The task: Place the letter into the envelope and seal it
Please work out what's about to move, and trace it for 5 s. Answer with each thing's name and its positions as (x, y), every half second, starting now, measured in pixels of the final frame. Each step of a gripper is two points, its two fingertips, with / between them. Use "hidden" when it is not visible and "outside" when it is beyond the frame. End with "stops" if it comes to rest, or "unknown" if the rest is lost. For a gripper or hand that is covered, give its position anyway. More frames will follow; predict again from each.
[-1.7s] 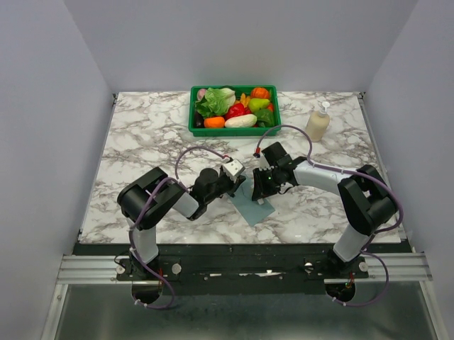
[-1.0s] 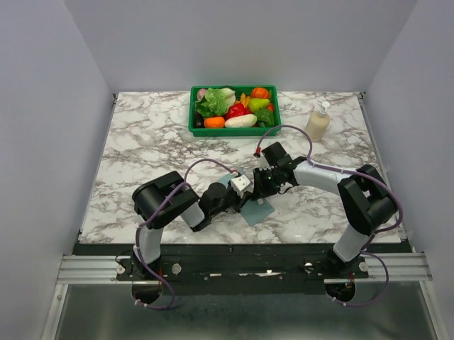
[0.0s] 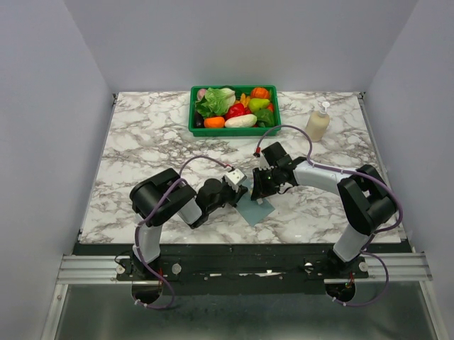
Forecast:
robot's left gripper: (248, 189)/(248, 189) (246, 192)/(246, 192) (251, 197)/(251, 197) (239, 190)/(239, 190) (231, 186)/(231, 186) (238, 181)/(238, 181) (239, 184)/(239, 184) (244, 190)/(244, 190) (242, 190)/(242, 190) (250, 197)/(250, 197) (238, 194)/(238, 194)

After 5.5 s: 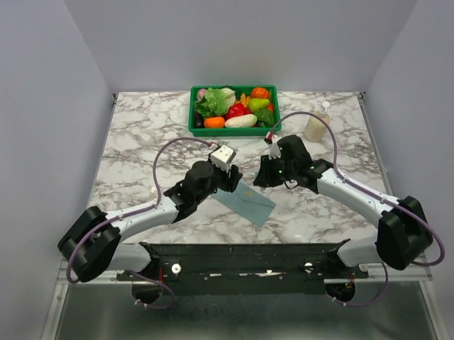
green and white glue stick: (261, 185) (264, 183) (264, 192) (270, 196) (270, 196) (269, 191) hidden (276, 143) (275, 176) (281, 193) (282, 197)
robot's left gripper: (230, 166)/(243, 174) (215, 159)/(237, 167) (241, 168)/(248, 180) (266, 175)/(268, 189) (275, 181)/(276, 190) (277, 187)/(277, 189) (269, 153)/(272, 155) (261, 134)/(281, 138) (255, 164)/(267, 183) (278, 184)/(282, 201) (287, 186)/(289, 198)
robot's right gripper: (255, 183)/(258, 182) (259, 189)/(262, 186) (260, 202)/(260, 198) (264, 205)/(263, 201) (264, 205)/(263, 201) (264, 205)/(263, 200) (258, 168)/(261, 164) (266, 146)/(269, 143) (267, 185)/(267, 181) (275, 205)/(274, 200) (276, 208)/(274, 203)

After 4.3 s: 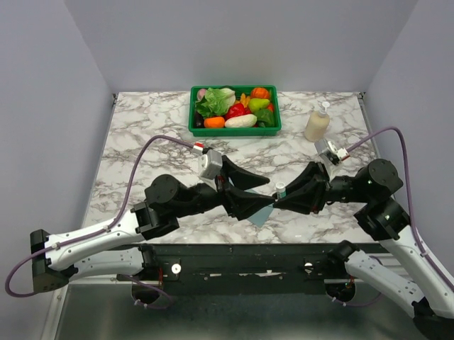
green and white glue stick: (280, 192) (282, 196) (283, 200) hidden (275, 134) (277, 151) (281, 176) (282, 188) (282, 188) (279, 169) hidden
robot's left gripper: (270, 180)/(275, 198) (283, 184)/(286, 199) (289, 191)/(290, 196) (285, 179)/(287, 183) (270, 129)/(275, 130) (242, 132)/(258, 140) (249, 150)/(258, 166) (271, 158)/(280, 175) (283, 165)/(289, 179) (286, 168)/(286, 168) (279, 115)/(283, 115)
robot's right gripper: (273, 201)/(272, 196) (275, 208)/(274, 202) (276, 209)/(275, 204) (273, 196)/(273, 191) (262, 144)/(265, 142) (267, 158)/(269, 154) (274, 193)/(272, 187) (275, 196)/(273, 190) (274, 196)/(273, 190) (271, 185)/(271, 180) (269, 130)/(272, 128)

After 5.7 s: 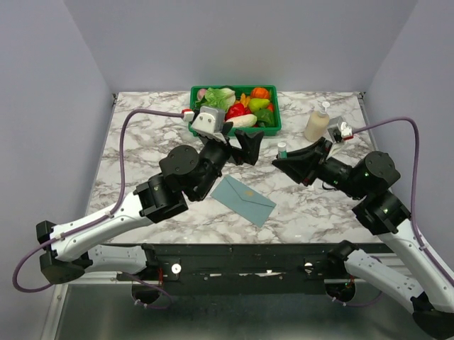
green and white glue stick: (282, 152) (276, 173) (276, 176) (276, 176) hidden (277, 181) (277, 184) (276, 191) stops
robot's left gripper: (235, 123)/(263, 131) (253, 143)/(275, 157) (259, 146)/(277, 161) (278, 158)/(283, 164) (280, 159)/(288, 171) (286, 166)/(288, 169) (286, 168)/(288, 171) (287, 173)/(289, 177) (280, 162)/(291, 179) (272, 158)/(283, 176) (280, 172)/(283, 179)
robot's right gripper: (273, 158)/(276, 155) (269, 180)/(270, 175) (269, 183)/(269, 178) (269, 183)/(269, 178) (269, 184)/(269, 180) (270, 185)/(270, 181) (269, 188)/(269, 182) (268, 190)/(268, 184) (269, 189)/(269, 188) stops

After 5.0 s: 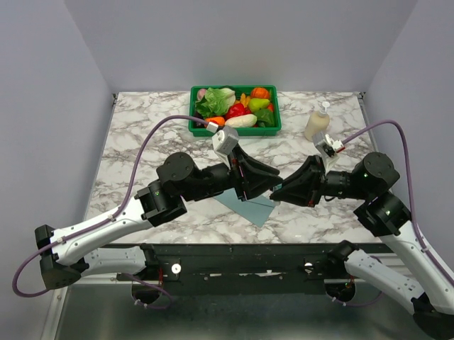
green and white glue stick: (277, 191) (277, 191) (277, 192) (276, 193) (277, 194) (277, 193) (276, 190) (270, 179) (242, 168) (206, 169) (199, 174)
robot's left gripper: (280, 172)/(283, 179) (281, 175)/(285, 183) (283, 179)/(284, 182) (284, 183)/(285, 186) (284, 184)/(285, 187) (284, 184)/(285, 187) (278, 175)/(285, 194) (222, 144)/(237, 161) (180, 159)/(201, 160) (161, 165)/(180, 161) (159, 167)/(179, 164)
robot's right gripper: (270, 191)/(270, 189) (270, 191)/(270, 188) (270, 193)/(270, 187) (270, 196)/(269, 190) (272, 196)/(272, 189) (273, 194)/(272, 189) (272, 191)/(272, 186) (267, 179)/(269, 176) (235, 166)/(237, 165) (199, 166)/(201, 165) (187, 174)/(189, 173)

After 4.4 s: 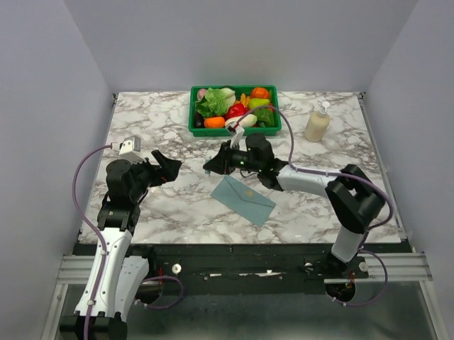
green and white glue stick: (208, 169) (200, 173) (193, 178) (189, 181) (189, 182) (189, 182) (189, 182) (191, 183) (192, 184) (193, 183) (198, 176)
robot's right gripper: (204, 166)/(206, 165) (189, 172)/(191, 171) (184, 179)/(186, 178) (185, 180)/(187, 179) (186, 181)/(188, 180) (184, 182)/(186, 180) (183, 183)/(186, 182) (186, 183)/(189, 181) (188, 186)/(190, 183) (188, 187)/(191, 184) (190, 178)/(193, 175)

